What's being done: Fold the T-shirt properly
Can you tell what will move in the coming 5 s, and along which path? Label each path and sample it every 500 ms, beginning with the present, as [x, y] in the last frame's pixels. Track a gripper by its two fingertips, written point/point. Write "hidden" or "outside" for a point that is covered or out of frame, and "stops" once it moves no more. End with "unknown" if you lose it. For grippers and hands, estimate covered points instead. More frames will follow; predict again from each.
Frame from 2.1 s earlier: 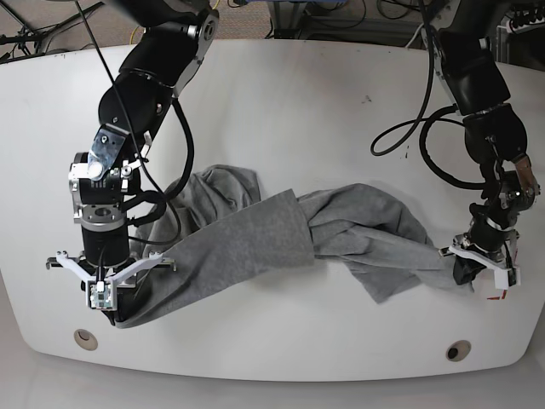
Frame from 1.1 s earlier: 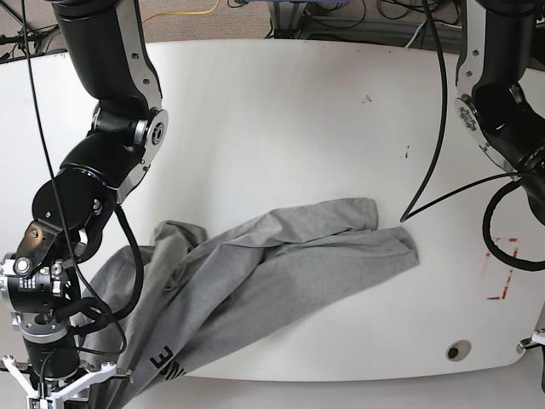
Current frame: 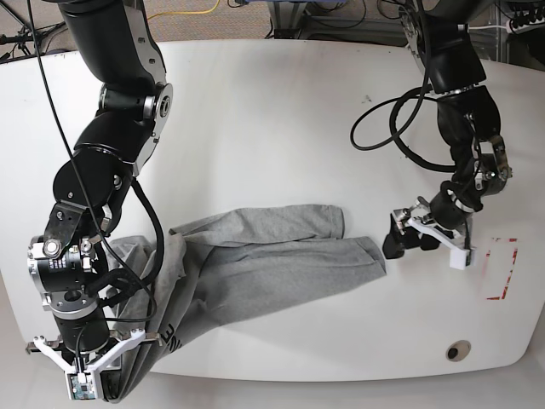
grey T-shirt: [220, 279] [220, 279] [221, 277] [225, 275] [231, 272] [238, 269] [252, 273] [278, 306] [331, 355] [380, 394] [320, 335]
robot's left gripper: [429, 259]/[398, 266] [377, 229]/[347, 235] [349, 227]/[320, 234] [321, 225]/[297, 229] [324, 227]/[322, 228] [354, 231]/[352, 232] [391, 272]/[389, 272] [474, 358]/[472, 358] outside outside outside
robot's right gripper: [109, 402]/[106, 402] [112, 391]/[109, 391] [112, 386]/[109, 386] [112, 384]/[109, 384] [113, 381]/[111, 381] [116, 372]/[113, 373] [125, 354]/[123, 354] [121, 400]/[118, 400] outside outside [103, 407]/outside

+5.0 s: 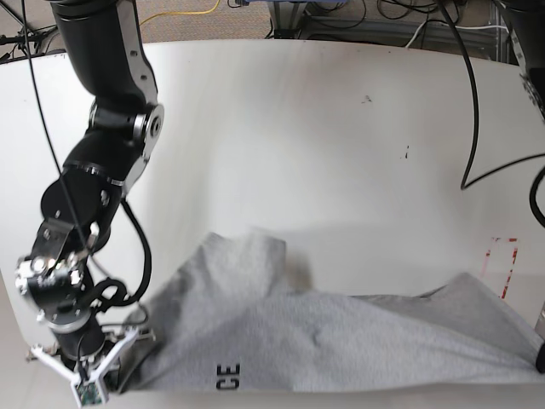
grey T-shirt: [315, 331] [313, 251] [305, 223] [311, 202] [318, 183] [324, 175] [333, 172] [341, 168] stops
robot's left gripper: outside [511, 261]/[509, 261] [517, 196]/[516, 196] [529, 140]/[527, 140] [532, 107]/[530, 106] [539, 89]/[526, 83] [540, 111]/[511, 99] [535, 170]/[514, 162] [536, 174]/[515, 166] [526, 173]/[505, 167] [536, 182]/[514, 177]
robot's right gripper: [107, 396]/[104, 397] [133, 261]/[131, 261] [125, 198]/[123, 198] [138, 157]/[137, 157] [146, 141]/[144, 141] [164, 122]/[135, 125] [191, 127]/[148, 135] [180, 174]/[137, 183] [171, 128]/[131, 139] [162, 186]/[120, 195] [178, 220]/[142, 223]

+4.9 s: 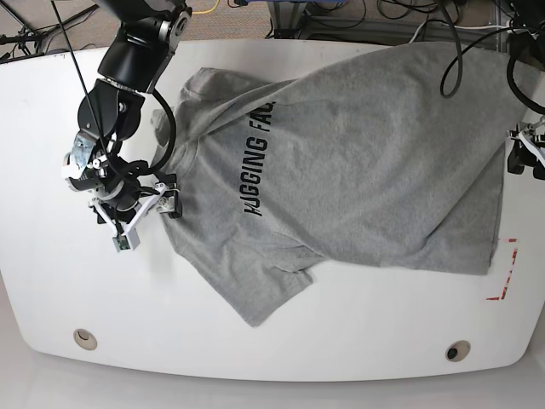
grey T-shirt: [339, 166] [339, 166] [339, 166] [339, 166] [339, 166] [339, 166] [339, 166] [339, 166] [339, 164] [339, 162] [330, 155]
robot's left gripper: [534, 182]/[513, 178] [536, 183]/[515, 178] [533, 182]/[511, 177] [543, 200]/[520, 199] outside/[528, 241] [524, 231]/[497, 246] [518, 228]/[491, 243] [499, 234]/[471, 248] [477, 247]/[465, 253] [469, 249]/[468, 249] [461, 231]/[460, 231]
robot's right gripper: [176, 218]/[139, 221] [173, 221]/[141, 220] [196, 222]/[164, 223] [201, 221]/[186, 222] [196, 219]/[194, 219] [196, 219]/[194, 219] [195, 219]/[194, 219] [194, 219]/[193, 219] [192, 214]/[191, 214] [191, 213]/[190, 213] [175, 197]/[174, 197]

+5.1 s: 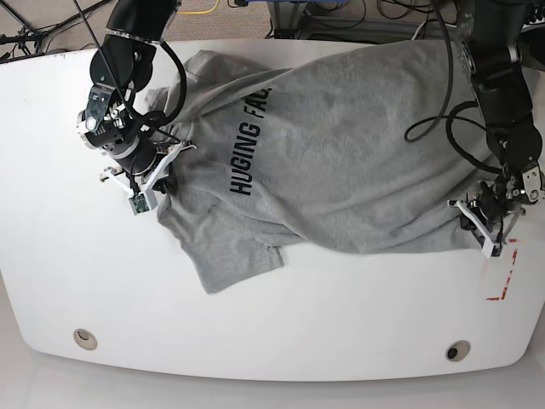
grey T-shirt: [328, 153] [301, 151] [269, 190] [238, 286] [254, 355] [268, 336] [275, 271] [281, 206] [284, 186] [289, 176] [293, 171]
robot's left gripper: [465, 232]/[464, 232] [433, 264]/[432, 264] [390, 325]/[389, 324] [416, 399]/[414, 399] outside [456, 380]/[455, 379] [453, 226]/[452, 225] [462, 173]/[461, 172] [469, 154]/[468, 154] [476, 135]/[472, 132] [493, 147]/[469, 129]
robot's right gripper: [172, 194]/[171, 194] [120, 203]/[118, 203] [84, 262]/[83, 262] [31, 360]/[29, 360] outside [19, 297]/[18, 298] [100, 174]/[98, 175] [114, 125]/[113, 125] [125, 99]/[123, 100] [150, 88]/[109, 98] [154, 97]/[109, 108]

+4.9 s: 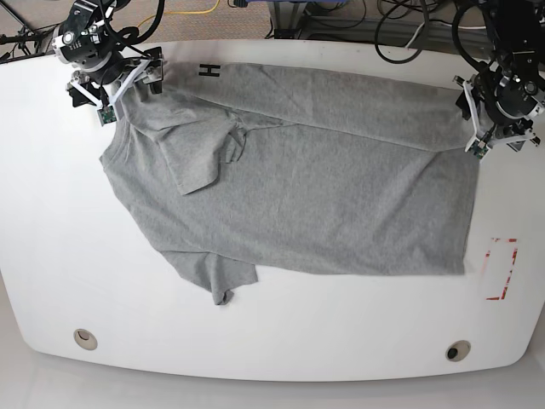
robot's left gripper: [491, 144]/[467, 126] [525, 171]/[498, 158] [492, 146]/[477, 139] [498, 115]/[491, 111] [492, 121]/[485, 116] [502, 131]/[491, 123] [510, 152]/[498, 143] [515, 157]/[503, 148] [518, 123]/[506, 114] [505, 139]/[492, 132] [502, 163]/[489, 155]
robot's right gripper: [154, 96]/[109, 107] [159, 113]/[119, 122] [155, 114]/[145, 116] [148, 98]/[142, 99] [122, 96]/[116, 98] [121, 107]/[110, 110] [147, 136]/[116, 144] [199, 161]/[169, 174] [200, 162]/[170, 175] [200, 160]/[170, 173] [199, 165]/[170, 178]

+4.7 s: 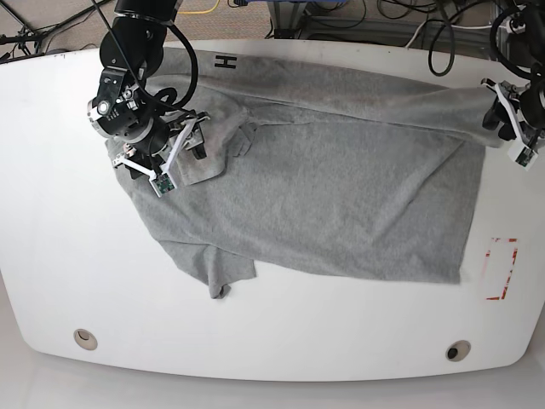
robot's left gripper: [498, 142]/[486, 133] [509, 177]/[495, 170] outside/[539, 201] [542, 196]/[527, 192] [541, 191]/[527, 187] [543, 204]/[530, 199] [540, 234]/[515, 232] [506, 257]/[476, 266] [483, 253]/[456, 264] [469, 258]/[445, 268] [449, 261]/[448, 261]
robot's right gripper: [200, 160]/[170, 174] [194, 182]/[164, 194] [169, 234]/[141, 240] [171, 260]/[148, 260] [186, 250]/[165, 251] [187, 247]/[169, 248] [178, 245]/[177, 245] stops

